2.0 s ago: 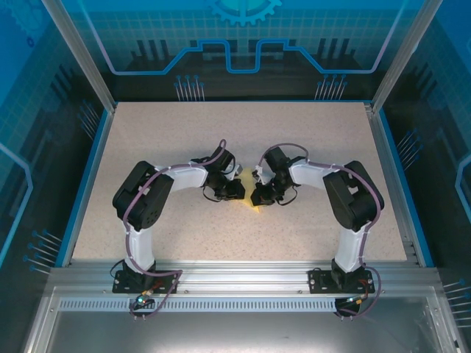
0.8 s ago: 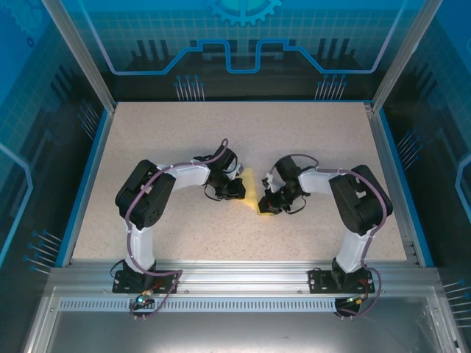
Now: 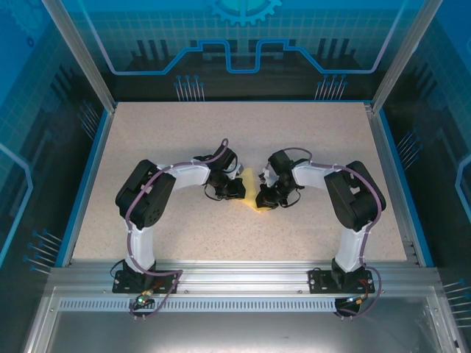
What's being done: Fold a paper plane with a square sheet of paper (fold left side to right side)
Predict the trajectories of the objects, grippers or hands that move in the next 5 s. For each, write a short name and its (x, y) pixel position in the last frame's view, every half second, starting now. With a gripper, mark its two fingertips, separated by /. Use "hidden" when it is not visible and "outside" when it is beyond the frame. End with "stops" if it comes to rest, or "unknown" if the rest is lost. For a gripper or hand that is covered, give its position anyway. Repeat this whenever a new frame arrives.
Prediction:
robot's left gripper: (240, 198)/(242, 198) (244, 197)/(247, 197) (249, 204)/(251, 204) (245, 201)/(247, 201) (227, 188)/(233, 186) (211, 190)/(223, 186) (215, 196)/(227, 190) (223, 194)/(235, 188) (234, 191)/(241, 187) (239, 188)/(240, 187) (239, 187)/(240, 186)
robot's right gripper: (258, 208)/(258, 208) (258, 209)/(258, 209) (258, 209)/(258, 209) (258, 209)/(258, 209) (257, 208)/(257, 209) (256, 193)/(265, 193) (251, 191)/(254, 191) (254, 190)/(254, 190) (255, 190)/(255, 190) (260, 188)/(267, 186) (252, 207)/(260, 201)

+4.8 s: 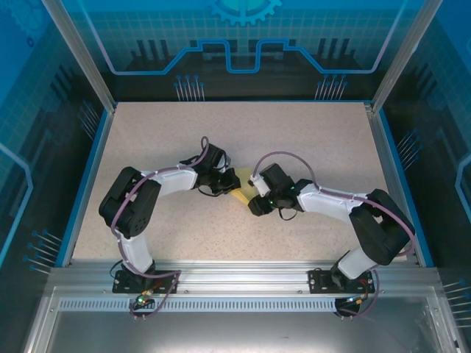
robot's left gripper: (239, 188)/(240, 188) (240, 186)/(240, 185) (239, 186)/(241, 185) (231, 185)/(240, 181) (226, 174)/(233, 171) (236, 191)/(239, 189) (240, 191)/(246, 188) stops
robot's right gripper: (252, 206)/(260, 201) (250, 208)/(257, 202) (251, 204)/(254, 201) (252, 203)/(254, 202) (251, 205)/(252, 204) (253, 205)/(253, 204) (254, 205)/(255, 204) (255, 204)/(257, 203) (257, 195)/(263, 194) (251, 189)/(256, 189) (252, 190)/(253, 190)

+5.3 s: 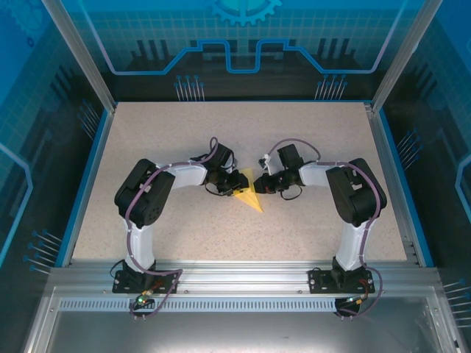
robot's left gripper: (242, 191)/(247, 189) (242, 191)/(247, 189) (242, 191)/(247, 189) (242, 191)/(247, 189) (242, 191)/(247, 189) (241, 191)/(247, 188) (246, 182)/(251, 180) (247, 186)/(252, 184) stops
robot's right gripper: (252, 190)/(253, 190) (254, 189)/(254, 189) (254, 190)/(255, 190) (255, 192)/(255, 192) (255, 192)/(255, 192) (255, 192)/(255, 192) (255, 192)/(255, 192) (255, 192)/(255, 192) (254, 191)/(257, 191) (254, 199)/(257, 199) (253, 205)/(256, 206)

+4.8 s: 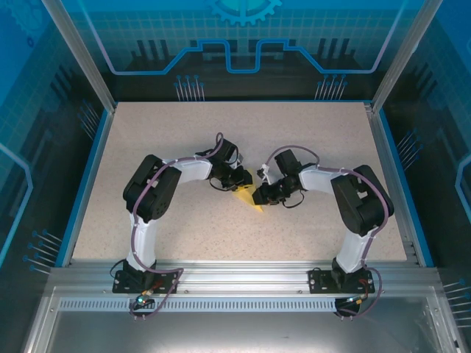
robot's left gripper: (246, 188)/(251, 186) (246, 188)/(251, 186) (246, 188)/(251, 186) (246, 187)/(251, 185) (246, 187)/(250, 185) (238, 186)/(245, 183) (238, 194)/(243, 191) stops

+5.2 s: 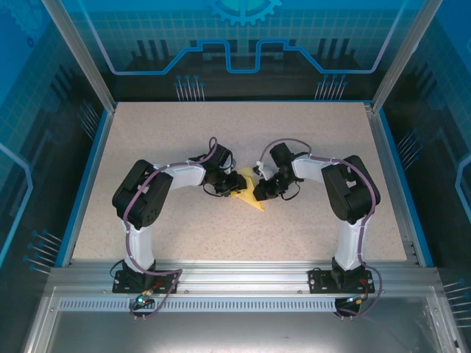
robot's left gripper: (239, 192)/(245, 190) (239, 192)/(245, 190) (240, 189)/(245, 187) (247, 183)/(250, 181) (246, 186)/(249, 185) stops
robot's right gripper: (254, 200)/(256, 199) (256, 199)/(257, 199) (256, 199)/(256, 199) (256, 199)/(256, 199) (255, 199)/(257, 199) (264, 192)/(267, 192) (249, 200)/(252, 200) (251, 204)/(254, 203) (252, 205)/(256, 205) stops

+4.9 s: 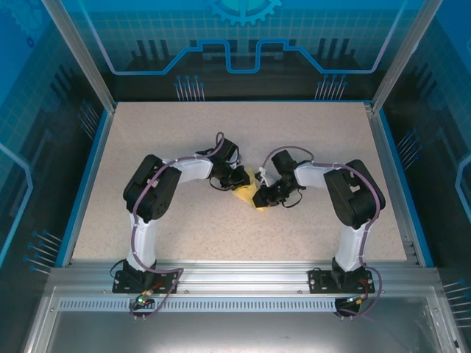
robot's left gripper: (245, 187)/(247, 186) (245, 187)/(247, 186) (245, 187)/(247, 186) (245, 187)/(247, 186) (241, 187)/(245, 185) (249, 189)/(253, 188) (253, 196)/(256, 195) (254, 195)/(256, 195) (247, 189)/(249, 189) (234, 173)/(236, 172) (223, 166)/(226, 164)
robot's right gripper: (254, 207)/(256, 207) (256, 210)/(258, 210) (263, 217)/(265, 218) (253, 202)/(254, 203) (256, 207)/(256, 207) stops

